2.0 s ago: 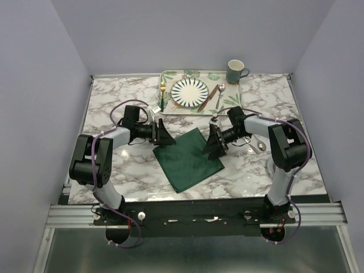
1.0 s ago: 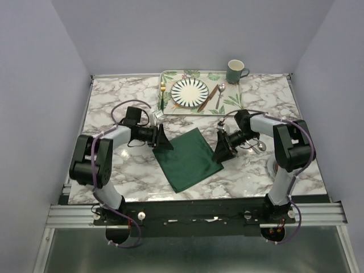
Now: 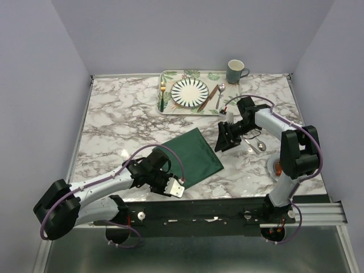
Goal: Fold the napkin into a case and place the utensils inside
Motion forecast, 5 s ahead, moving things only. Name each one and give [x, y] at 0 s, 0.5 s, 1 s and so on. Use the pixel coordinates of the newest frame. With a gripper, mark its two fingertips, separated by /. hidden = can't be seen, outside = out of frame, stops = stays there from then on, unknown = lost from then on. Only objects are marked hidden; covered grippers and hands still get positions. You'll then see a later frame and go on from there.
robot's left gripper: [172, 187]/[169, 193] [175, 186]/[172, 193] [177, 184]/[175, 189] [178, 182]/[175, 190] [179, 180]/[176, 188] [180, 180]/[178, 184] [188, 162]/[188, 162] [195, 135]/[195, 135] [195, 135]/[195, 135] [196, 132]/[196, 132] [190, 124]/[193, 130]

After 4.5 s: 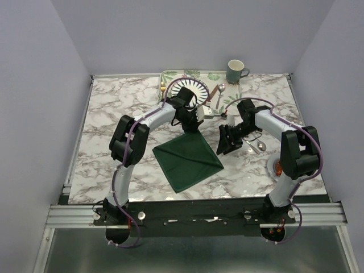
dark green napkin: [188, 160] [188, 160] [188, 160] [188, 160] [188, 160] [188, 160] [188, 160] [188, 160] [188, 160] [190, 165] [191, 168]
robot's left gripper: [196, 132]/[196, 132] [190, 123]/[193, 130] [175, 122]/[180, 125] [178, 148]/[183, 145] [178, 153]/[182, 148] [176, 153]/[179, 148] [176, 152]/[179, 148] [176, 132]/[179, 133] [174, 138]/[177, 139] [170, 153]/[171, 154] [169, 147]/[173, 152]
robot's right gripper: [217, 153]/[223, 153] [217, 153]/[223, 153] [199, 150]/[203, 148] [189, 159]/[194, 161] [191, 162]/[197, 166] [200, 160]/[205, 166] [202, 158]/[207, 163] [207, 154]/[212, 156] [213, 162]/[217, 163] [214, 158]/[218, 159] [214, 152]/[220, 151]

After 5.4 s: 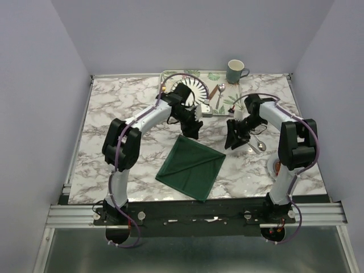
dark green napkin: [191, 168] [191, 168] [190, 169] [189, 170] [189, 169] [189, 168] [188, 168] [189, 169] [189, 169] [190, 170] [191, 158]
robot's left gripper: [197, 131]/[198, 138] [205, 143]/[204, 149] [203, 149]/[203, 149] [201, 150]/[201, 150] [201, 146]/[201, 146] [200, 144]/[200, 147] [171, 123]/[175, 131] [174, 135]/[177, 138] [177, 138]/[179, 139] [177, 139]/[179, 140] [179, 142]/[179, 142]
robot's right gripper: [225, 148]/[231, 149] [227, 149]/[233, 150] [222, 148]/[230, 151] [216, 146]/[224, 151] [213, 149]/[219, 153] [216, 152]/[217, 152] stops

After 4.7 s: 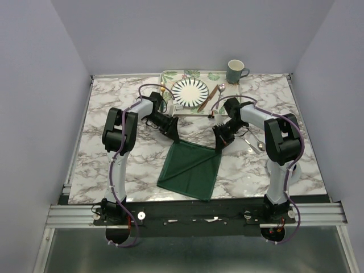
dark green napkin: [191, 170] [191, 150] [191, 129] [189, 128] [189, 134] [191, 93] [184, 92] [184, 115] [184, 137] [181, 150] [182, 150]
robot's left gripper: [178, 141]/[180, 142] [178, 137]/[178, 137] [175, 92]/[175, 92] [172, 142]/[172, 142] [171, 138]/[171, 138] [170, 69]/[170, 69] [171, 93]/[171, 93] [169, 127]/[169, 127] [168, 158]/[168, 158] [166, 173]/[166, 173] [162, 163]/[161, 171]
robot's right gripper: [216, 152]/[216, 152] [217, 148]/[217, 148] [219, 98]/[219, 98] [215, 143]/[215, 143] [213, 134]/[213, 134] [215, 64]/[215, 64] [213, 89]/[213, 89] [211, 124]/[211, 124] [209, 151]/[209, 151] [208, 165]/[208, 165] [212, 170]/[212, 160]

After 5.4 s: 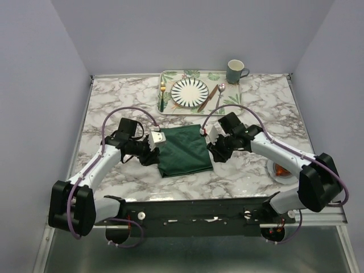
robot's left gripper: [159, 156]/[161, 162] [165, 168]/[166, 176] [163, 171]/[163, 179] [163, 172]/[162, 179] [162, 173]/[162, 181] [162, 174]/[162, 181] [166, 156]/[168, 166] [162, 169]/[163, 175] [162, 129]/[168, 132] [166, 136]/[169, 133] [158, 146]/[163, 144]
robot's right gripper: [214, 161]/[216, 156] [210, 164]/[213, 162] [209, 164]/[211, 163] [211, 167]/[211, 167] [211, 168]/[211, 168] [211, 170]/[211, 170] [211, 171]/[211, 171] [211, 172]/[213, 172] [205, 153]/[210, 151] [197, 164]/[202, 164] [205, 164]/[209, 162]

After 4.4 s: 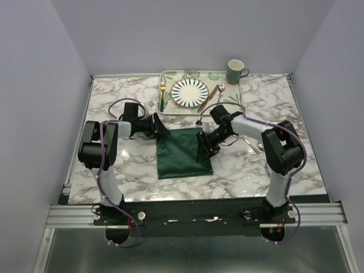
dark green napkin: [184, 153] [184, 155] [184, 157] [184, 160] [183, 164] [181, 161] stops
robot's left gripper: [166, 135]/[170, 133] [161, 144]/[164, 142] [156, 130]/[161, 133] [156, 153]/[159, 157] [153, 166]/[157, 171] [150, 147]/[155, 151] [149, 122]/[159, 136] [152, 106]/[164, 118] [156, 127]/[165, 133] [154, 130]/[164, 136] [154, 133]/[164, 139]
robot's right gripper: [197, 161]/[202, 161] [204, 166]/[207, 165] [211, 162]/[221, 159] [213, 166]/[226, 168] [213, 156]/[217, 158] [209, 145]/[209, 145] [210, 137]/[218, 131] [208, 116]/[218, 108] [209, 138]/[215, 138] [208, 138]/[213, 140] [206, 138]/[210, 140]

